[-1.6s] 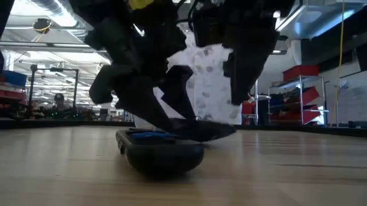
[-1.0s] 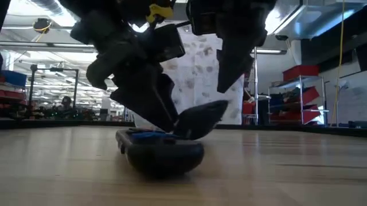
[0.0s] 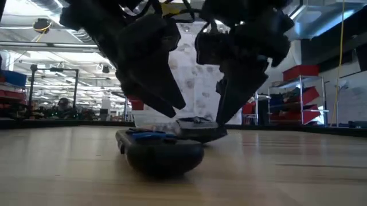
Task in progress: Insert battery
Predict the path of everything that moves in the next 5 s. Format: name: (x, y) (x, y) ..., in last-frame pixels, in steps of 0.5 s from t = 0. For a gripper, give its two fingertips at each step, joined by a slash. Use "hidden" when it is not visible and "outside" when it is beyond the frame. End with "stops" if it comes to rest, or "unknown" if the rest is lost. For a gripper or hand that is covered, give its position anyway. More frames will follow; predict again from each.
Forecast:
black remote with white label: (199, 130) (198, 130) (197, 129) (195, 129) (193, 129) (194, 129) (196, 129) (197, 129) (202, 129) (207, 130) (211, 130)
left gripper: (173, 117)/(183, 108) (166, 116)/(181, 101) (160, 114)/(179, 93) (170, 134)/(190, 102) (161, 121)/(179, 91) (169, 103)/(177, 90) (173, 95)/(186, 93) (174, 110)/(199, 107) (181, 128)/(197, 122) (186, 129)/(195, 122) (189, 130)/(194, 122)
right gripper: (217, 124)/(221, 124) (215, 123)/(219, 123) (214, 121)/(217, 122) (209, 126)/(216, 127) (184, 119)/(189, 120) (200, 105)/(204, 107) (224, 100)/(228, 102) (249, 106)/(253, 106) (245, 107)/(250, 109) (226, 108)/(230, 110) (211, 111)/(215, 113)

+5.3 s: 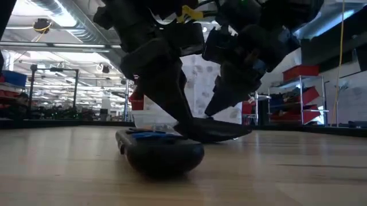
black remote with white label: (212, 130) (210, 131) (214, 130) (218, 129) (214, 130) (215, 130) (201, 128) (202, 123) (229, 111) (237, 113) (225, 127)
left gripper: (190, 130)/(194, 122) (189, 130)/(193, 123) (192, 127)/(197, 122) (195, 125)/(201, 120) (200, 113)/(207, 112) (221, 110)/(231, 110) (198, 122)/(211, 124) (195, 120)/(205, 121) (220, 106)/(231, 100) (226, 110)/(239, 99) (206, 120)/(219, 105)
right gripper: (205, 113)/(209, 116) (202, 122)/(206, 124) (206, 121)/(211, 122) (210, 120)/(215, 120) (217, 99)/(221, 101) (235, 104)/(239, 105) (233, 104)/(237, 106) (231, 105)/(235, 107) (239, 89)/(243, 91) (252, 86)/(256, 88) (258, 92)/(262, 94)

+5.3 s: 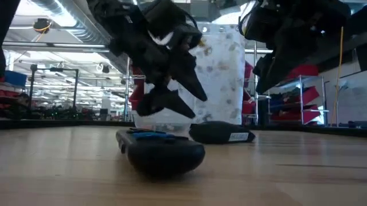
black remote with white label: (221, 133) (221, 133) (285, 131) (298, 131) stops
black remote with blue buttons: (159, 152) (159, 152) (159, 152) (159, 152) (159, 152) (159, 152) (159, 152) (163, 149) (181, 136) (199, 124) (202, 122)
black battery cover: (162, 164) (162, 164) (162, 164) (162, 164) (162, 164) (162, 164) (162, 164) (166, 160) (186, 141) (206, 121) (210, 117)
left gripper: (194, 117)/(205, 100) (192, 136)/(208, 128) (222, 76)/(232, 74) (197, 60)/(215, 53) (158, 55)/(189, 41) (119, 50)/(163, 29) (118, 93)/(168, 76) (124, 128)/(174, 114) (153, 128)/(187, 116) (182, 128)/(200, 118) (185, 131)/(198, 116)
right gripper: (256, 92)/(260, 94) (269, 86)/(274, 88) (268, 69)/(273, 71) outside outside outside outside outside outside outside outside

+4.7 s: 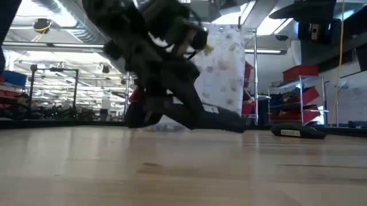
black remote with blue buttons: (206, 118) (200, 125) (193, 131) (189, 137) (193, 138) (193, 138) (191, 137) (186, 137) (189, 137) (196, 137) (203, 137)
black battery cover: (214, 113) (206, 120) (198, 127) (193, 133) (198, 134) (198, 134) (196, 134) (192, 133) (202, 138) (226, 151) (249, 163)
left gripper: (194, 128)/(205, 119) (179, 133)/(193, 114) (165, 138)/(181, 109) (156, 133)/(173, 93) (167, 97)/(176, 68) (169, 103)/(173, 100) (155, 132)/(160, 129) (124, 137)/(130, 133) (114, 135)/(122, 131) (116, 135)/(123, 131) (117, 135)/(124, 131)
right gripper: outside outside outside (205, 119)/(212, 123) (188, 74)/(192, 77) (213, 98)/(219, 101) (223, 131)/(229, 134) (219, 115)/(223, 117) (190, 112)/(194, 116) (209, 100)/(214, 104) (229, 89)/(234, 93)

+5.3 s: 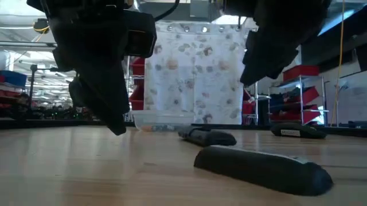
black remote with blue buttons: (207, 137) (204, 136) (200, 136) (163, 137) stops
left gripper: (118, 135)/(125, 132) (104, 102)/(114, 85) (89, 69)/(103, 38) (91, 68)/(105, 36) (89, 77)/(105, 54) (137, 70)/(158, 51) (129, 68)/(145, 58) (136, 86)/(151, 77) (143, 105)/(157, 96) (146, 114)/(159, 105) (158, 104)/(166, 98)
right gripper: (241, 82)/(246, 86) (220, 106)/(229, 109) (200, 131)/(213, 132) (135, 84)/(140, 86) (181, 34)/(184, 37) (181, 60)/(185, 66) (175, 95)/(178, 97) (189, 91)/(194, 98) (202, 88)/(210, 98) (210, 81)/(213, 84) (209, 77)/(211, 79)

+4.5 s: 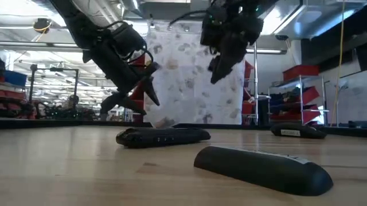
clear plastic tub of batteries: (163, 114) (168, 119) (170, 121) (170, 121) (170, 121) (176, 121) (177, 121) (177, 121) (179, 121) (185, 107) (191, 99)
left gripper: (146, 114)/(159, 105) (158, 104)/(166, 98) (163, 100)/(169, 94) (153, 108)/(163, 100) (149, 114)/(157, 107) (178, 103)/(183, 95) (171, 87)/(176, 81) (159, 107)/(167, 101) (158, 116)/(167, 113) (167, 95)/(172, 95) (172, 81)/(176, 81)
right gripper: (210, 81)/(213, 84) (209, 77)/(211, 79) (207, 84)/(210, 86) (201, 84)/(203, 86) (200, 84)/(203, 86) (205, 88)/(207, 89) (214, 93)/(217, 95) (216, 91)/(219, 94) (218, 92)/(221, 95) (214, 94)/(218, 96) (210, 92)/(213, 94)

